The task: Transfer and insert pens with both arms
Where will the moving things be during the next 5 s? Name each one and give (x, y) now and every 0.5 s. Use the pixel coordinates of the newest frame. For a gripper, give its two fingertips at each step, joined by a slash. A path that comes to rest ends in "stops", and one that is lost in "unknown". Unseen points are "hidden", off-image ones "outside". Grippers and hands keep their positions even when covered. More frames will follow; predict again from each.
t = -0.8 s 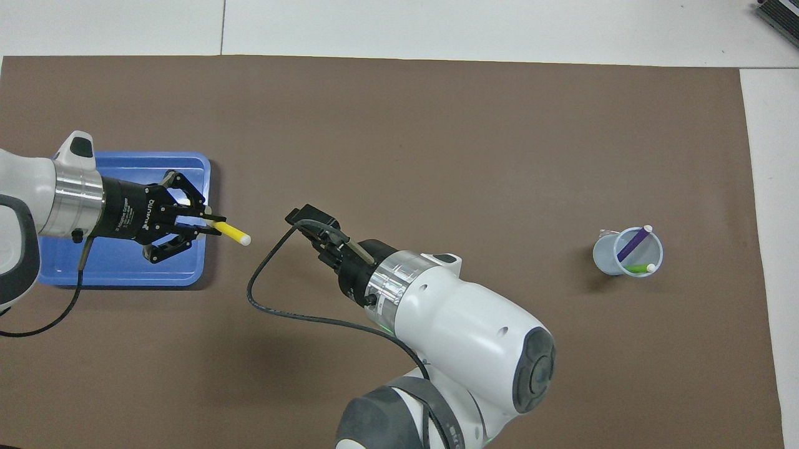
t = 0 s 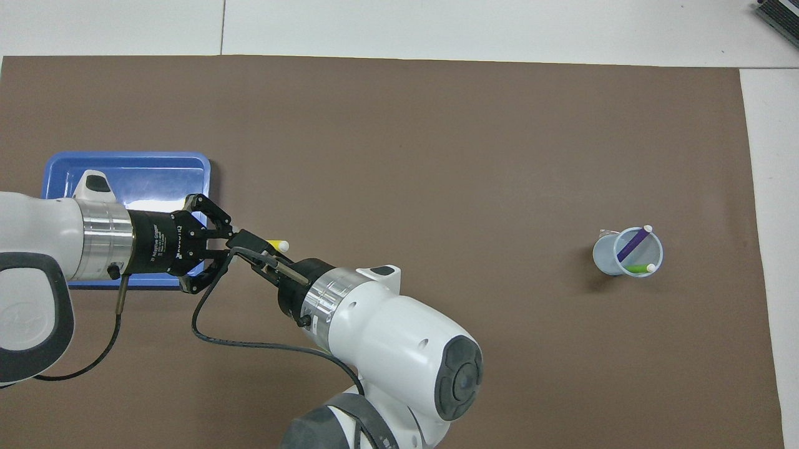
yellow pen: (257, 246) (253, 251) (252, 251) (252, 250) (260, 247) (286, 244) hidden hidden (634, 233) (653, 236) (653, 253)
robot's left gripper: (248, 237)/(247, 248) (245, 241)/(245, 252) (244, 242)/(244, 253) (243, 241)/(242, 252) (239, 220)/(237, 273) (238, 222)/(225, 278) (175, 245)/(140, 285) (102, 246)/(53, 276) (96, 226)/(46, 255) (100, 220)/(49, 247) (66, 190)/(6, 217)
robot's right gripper: (270, 271)/(233, 240) (273, 259)/(242, 235) (266, 253)/(249, 240) (263, 250)/(254, 244) (266, 248)/(257, 241) (302, 241)/(292, 236) (360, 245)/(349, 244) (481, 234)/(470, 238) (622, 231)/(613, 239) (656, 239)/(649, 247) (659, 252)/(652, 259)

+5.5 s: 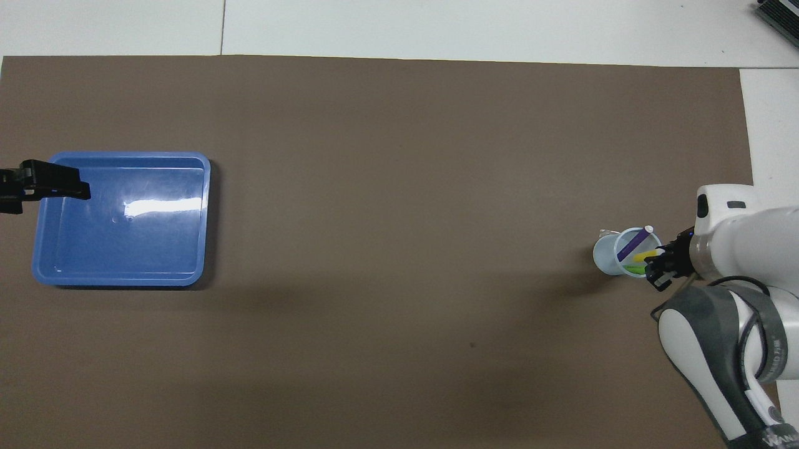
yellow pen: (643, 256) (627, 259) stops
robot's left gripper: (81, 191)/(17, 205) (107, 192)/(41, 200) (97, 181)/(30, 191) (81, 181)/(12, 190) (73, 181)/(4, 191) (71, 181)/(2, 191) (79, 180)/(12, 189) (80, 179)/(13, 189) (80, 180)/(13, 190) (82, 187)/(15, 197) (82, 187)/(15, 197)
robot's right gripper: (660, 253)/(651, 261) (668, 246)/(645, 268) (666, 246)/(640, 266) (652, 246)/(612, 265) (696, 234)/(634, 258) (710, 190)/(646, 213) (718, 205)/(654, 223) (740, 195)/(675, 208) stops

